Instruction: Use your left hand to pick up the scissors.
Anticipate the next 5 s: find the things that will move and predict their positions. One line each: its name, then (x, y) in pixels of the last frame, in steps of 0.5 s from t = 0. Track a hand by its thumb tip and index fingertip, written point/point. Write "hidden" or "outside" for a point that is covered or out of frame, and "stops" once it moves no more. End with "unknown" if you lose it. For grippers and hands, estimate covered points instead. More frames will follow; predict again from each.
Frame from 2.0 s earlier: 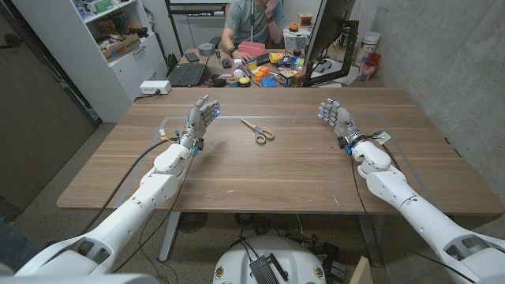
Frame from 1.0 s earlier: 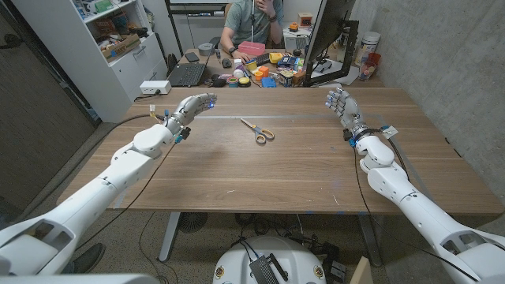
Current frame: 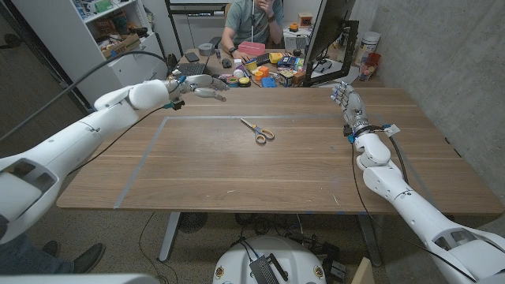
small orange plastic cup: (264, 71) (264, 71) (262, 66) (252, 44) (247, 55) (247, 54) (237, 47) (238, 53) stops
left robot hand: (226, 100)/(229, 88) (228, 104)/(236, 92) (230, 106)/(242, 95) (236, 109)/(251, 99) (244, 114)/(261, 105) (247, 118)/(262, 111) (246, 120)/(260, 112) (248, 121)/(260, 110) (250, 126)/(261, 114) (252, 129)/(264, 117) (254, 133)/(265, 121)
right robot hand: (342, 83)/(335, 87) (343, 80)/(336, 83) (345, 77)/(337, 81) (348, 74)/(341, 77) (350, 73)/(344, 76) (353, 73)/(347, 75) (356, 73)/(349, 76) (357, 73)/(349, 77) (357, 73)/(349, 77) (357, 74)/(350, 77) (361, 76)/(353, 79)
human hand on the left: (248, 56)/(250, 60) (255, 51)/(255, 57) (261, 53)/(261, 60) (255, 40)/(255, 48) (251, 54)/(249, 62) (251, 53)/(249, 60) (241, 43)/(240, 50) (238, 49)/(236, 56) stops

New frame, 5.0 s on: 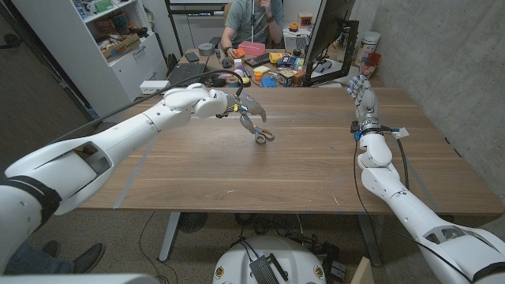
left robot hand: (254, 133)/(265, 121) (252, 136)/(263, 124) (252, 136)/(261, 125) (256, 135)/(263, 126) (260, 134)/(267, 127) (260, 135)/(266, 128) stops
right robot hand: (361, 76)/(353, 79) (364, 79)/(355, 81) (365, 82)/(357, 84) (366, 84)/(358, 86) (367, 84)/(359, 85) (368, 84)/(360, 86) (368, 84)/(361, 86) (370, 86)/(362, 88) (371, 88)/(363, 91) (373, 89)/(365, 92) (375, 90)/(366, 92)
human hand on the left: (235, 50)/(235, 58) (234, 50)/(235, 58) (236, 42)/(244, 52) (245, 54)/(248, 59) stops

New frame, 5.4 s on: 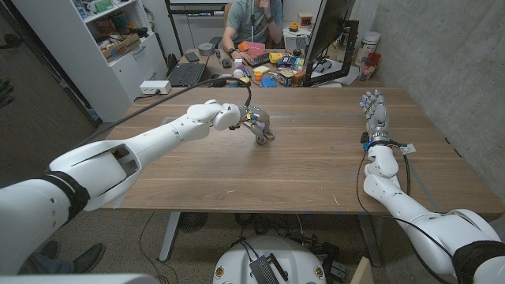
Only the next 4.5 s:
scissors with yellow and grey handles: (260, 132) (260, 132) (260, 132) (260, 131) (260, 131) (260, 130) (259, 125) (258, 118) (257, 109) (256, 103)
left robot hand: (263, 138)/(266, 131) (264, 139)/(266, 131) (265, 139)/(267, 131) (267, 140)/(268, 131) (269, 141)/(269, 131) (270, 139)/(269, 129) (270, 134)/(269, 124) (269, 126)/(268, 116) (269, 117)/(267, 107) (268, 111)/(266, 101)
right robot hand: (376, 91)/(368, 93) (379, 91)/(370, 93) (381, 92)/(372, 93) (382, 93)/(373, 94) (385, 92)/(376, 94) (389, 91)/(379, 92) (389, 88)/(381, 90) (389, 84)/(380, 86) (387, 78)/(378, 81) (387, 75)/(378, 77)

